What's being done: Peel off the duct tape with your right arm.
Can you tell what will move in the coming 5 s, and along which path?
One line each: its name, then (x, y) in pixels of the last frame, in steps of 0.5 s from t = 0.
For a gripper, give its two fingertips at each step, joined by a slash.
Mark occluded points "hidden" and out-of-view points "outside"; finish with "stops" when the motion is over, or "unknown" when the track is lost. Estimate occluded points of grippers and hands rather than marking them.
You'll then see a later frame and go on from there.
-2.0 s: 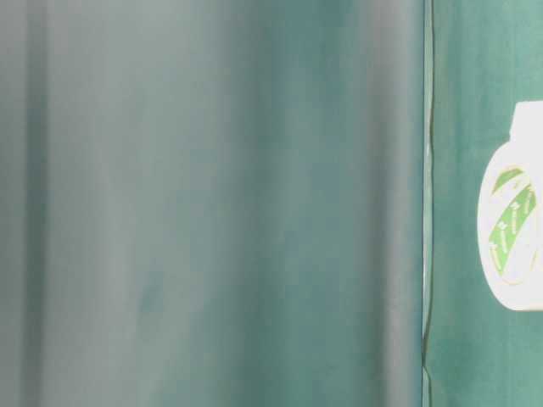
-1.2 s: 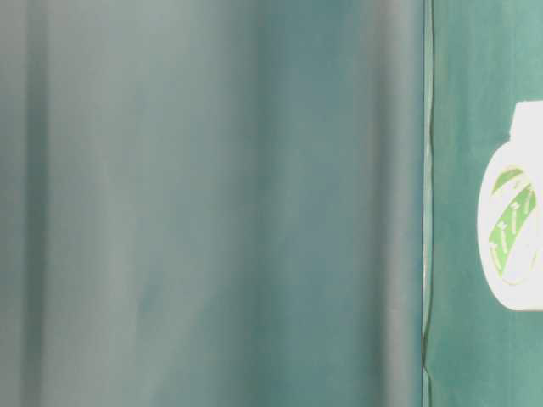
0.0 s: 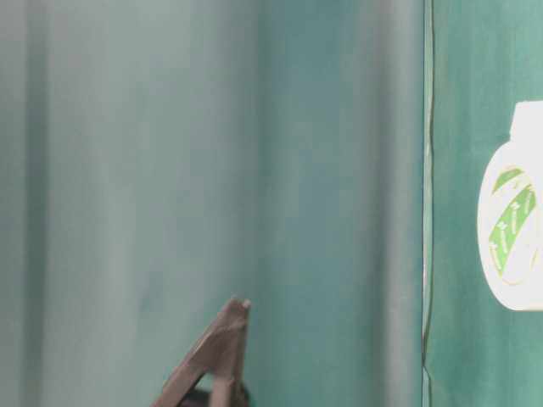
white duct tape roll: (526, 222) (526, 222) (526, 222) (526, 222) (526, 222) (526, 222) (526, 243) (440, 242) (379, 235) (382, 231) (386, 232)
left gripper: (248, 302)/(236, 299) (352, 295)/(329, 281) (447, 279)/(408, 261) (529, 256)/(474, 241) (541, 253)/(530, 237) (541, 261)/(541, 237) (541, 269)/(541, 253) (470, 261)/(451, 250) (423, 261)/(391, 250) (432, 271)/(397, 253) (436, 274)/(400, 256)
right gripper: outside outside outside outside outside outside outside outside outside (352, 65)/(322, 92) (365, 113)/(332, 130)

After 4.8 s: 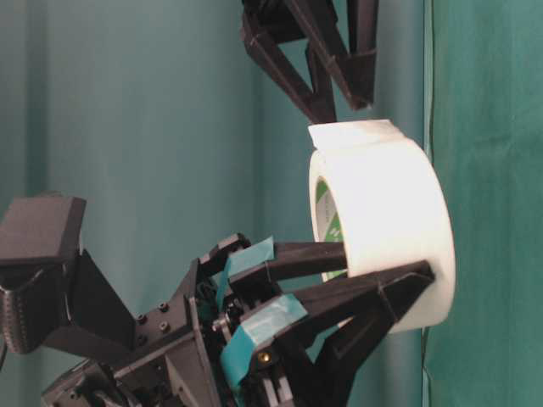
white duct tape roll: (383, 231) (390, 234) (397, 238) (401, 240) (402, 241) (402, 241) (399, 240) (398, 243) (399, 251) (399, 256) (403, 265)
left gripper: (433, 271)/(397, 254) (440, 278)/(404, 259) (448, 285)/(412, 265) (453, 290)/(417, 268) (455, 291)/(418, 269) (455, 291)/(418, 269) (453, 289)/(419, 271) (452, 287)/(419, 273) (445, 285)/(415, 274) (435, 279)/(411, 272) (436, 282)/(417, 278)
right gripper: (362, 108)/(328, 130) (369, 120)/(337, 131) (376, 132)/(345, 132) (384, 136)/(352, 131) (389, 138)/(364, 133) (387, 142)/(376, 138) (386, 141)/(378, 139) (390, 147)/(382, 144) (400, 155)/(391, 151) (400, 166)/(391, 163) (396, 185)/(388, 182)

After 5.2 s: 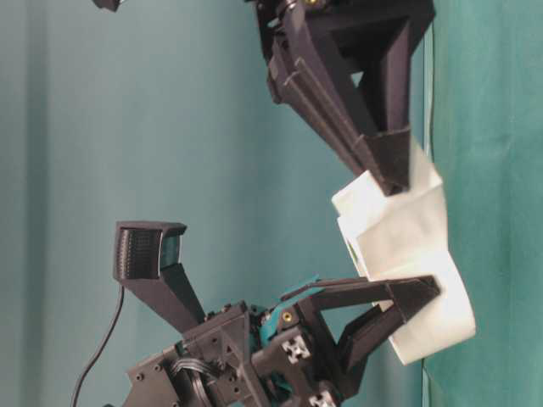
white duct tape roll: (405, 270) (408, 280) (419, 300) (439, 352) (444, 361) (436, 331) (440, 266) (493, 242) (514, 238) (521, 234) (526, 231)
left gripper: (439, 286)/(421, 282) (437, 287)/(422, 286) (444, 313)/(426, 310) (466, 375)/(441, 365) (474, 389)/(447, 375) (466, 354)/(440, 342) (471, 276)/(447, 271) (532, 242)/(517, 238) (531, 248)/(523, 240) (502, 272)/(474, 254) (470, 301)/(428, 275)
right gripper: (395, 193)/(387, 189) (394, 200)/(385, 196) (418, 181)/(410, 178) (450, 142)/(440, 145) (425, 133)/(416, 135) (395, 120)/(386, 122) (380, 109)/(372, 111) (395, 98)/(387, 101) (403, 92)/(395, 95) (404, 92)/(396, 94) (399, 87)/(390, 90)

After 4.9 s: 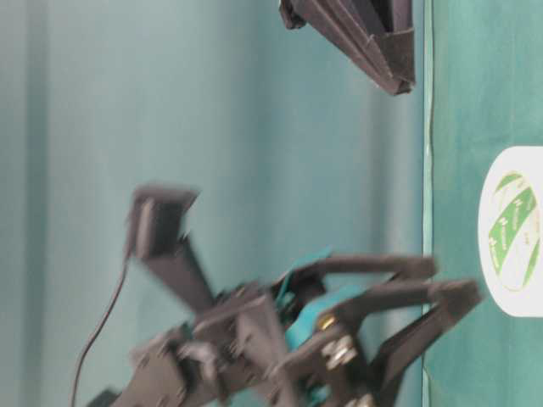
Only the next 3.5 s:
left gripper: (479, 291)/(436, 265) (435, 339)/(398, 309) (390, 386)/(361, 352) (355, 405)/(333, 393) outside outside outside outside
right gripper: (405, 92)/(396, 94) (376, 72)/(367, 74) (348, 52)/(338, 55) (365, 16)/(357, 18) outside outside outside outside

